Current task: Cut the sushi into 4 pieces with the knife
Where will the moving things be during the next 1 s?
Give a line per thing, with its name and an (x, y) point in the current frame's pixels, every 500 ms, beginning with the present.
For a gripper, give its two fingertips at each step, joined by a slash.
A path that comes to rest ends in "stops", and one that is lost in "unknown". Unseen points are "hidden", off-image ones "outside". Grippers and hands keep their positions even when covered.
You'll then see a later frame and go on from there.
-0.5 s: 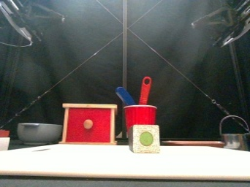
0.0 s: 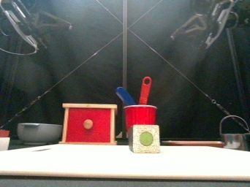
left gripper: (70, 28)/(46, 48) (75, 33)/(50, 51) (75, 34)/(51, 52)
right gripper: (172, 38)/(198, 49) (145, 55)/(146, 64) (142, 85)/(145, 83)

